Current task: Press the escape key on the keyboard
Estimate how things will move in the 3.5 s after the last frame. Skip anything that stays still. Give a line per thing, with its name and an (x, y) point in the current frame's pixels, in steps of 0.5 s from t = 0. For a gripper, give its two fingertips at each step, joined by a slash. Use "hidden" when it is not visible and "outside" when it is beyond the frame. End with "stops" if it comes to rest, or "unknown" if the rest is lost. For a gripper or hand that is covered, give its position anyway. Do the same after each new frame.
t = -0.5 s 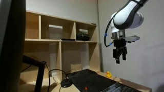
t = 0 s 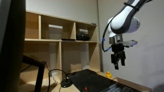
black two-finger robot gripper: (117, 69)/(124, 65) (105, 77)/(113, 74) (94, 85)/(103, 83) (86, 91)/(97, 90) outside outside outside outside

